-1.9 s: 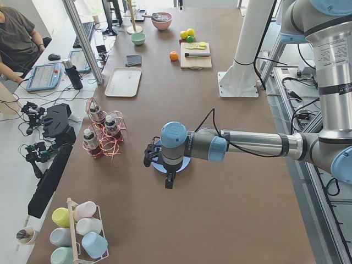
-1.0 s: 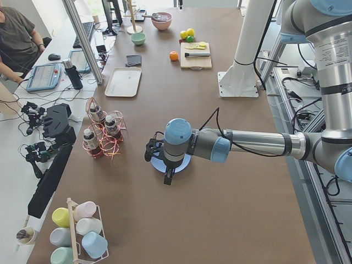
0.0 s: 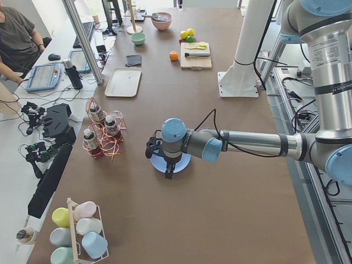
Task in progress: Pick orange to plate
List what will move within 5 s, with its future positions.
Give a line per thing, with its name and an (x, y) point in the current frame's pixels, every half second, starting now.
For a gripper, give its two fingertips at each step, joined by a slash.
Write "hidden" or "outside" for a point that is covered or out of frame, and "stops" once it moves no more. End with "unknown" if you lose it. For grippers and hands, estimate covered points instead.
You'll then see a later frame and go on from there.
blue plate: (171, 156) (171, 156) (171, 156) (171, 156) (170, 154) (168, 140) (168, 125) (174, 106) (180, 88) (183, 83) (184, 83)
robot's left gripper: (170, 176)/(174, 159) (164, 179)/(166, 162) (162, 179)/(164, 164) (165, 178)/(166, 165) (167, 177)/(168, 167) (167, 167)/(167, 166) (167, 137)/(167, 137) (175, 110)/(175, 109) (185, 96)/(185, 95) (189, 93)/(189, 92) (189, 93)/(189, 92)
robot's right gripper: (181, 9)/(179, 5) (181, 9)/(179, 5) (181, 9)/(179, 6) (181, 10)/(179, 6) (180, 9)/(179, 5) (179, 9)/(177, 5) (172, 13)/(171, 9) (170, 26)/(169, 23) (172, 45)/(171, 40) (174, 53)/(173, 48) (174, 58)/(173, 53)

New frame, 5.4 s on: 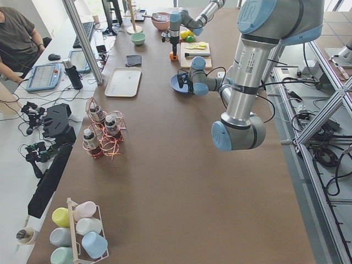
orange: (174, 56) (173, 59) (173, 61) hidden hidden hidden (188, 81) stops
robot's left gripper: (189, 93)/(189, 92) (190, 95)/(188, 88) (183, 102)/(182, 93) (178, 115)/(178, 106) (177, 117)/(177, 108) (177, 117)/(176, 108) (171, 121)/(171, 111) (172, 151)/(173, 139) (175, 185)/(178, 167) (175, 196)/(179, 177) (174, 194)/(177, 176)
robot's right gripper: (174, 59)/(174, 54) (173, 60)/(173, 55) (174, 66)/(174, 62) (186, 79)/(186, 74) (188, 85)/(189, 80) (188, 85)/(188, 79) (179, 70)/(180, 64) (172, 41)/(171, 35) (176, 20)/(173, 16) (180, 14)/(177, 10) (181, 13)/(178, 9)

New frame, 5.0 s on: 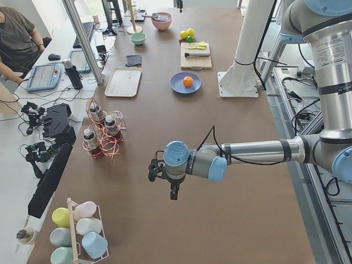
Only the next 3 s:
robot's left gripper: (174, 195)/(177, 176) (172, 190)/(175, 171) (172, 189)/(175, 171) (171, 186)/(174, 168) (174, 185)/(176, 166) (176, 189)/(178, 170) (176, 189)/(178, 170)

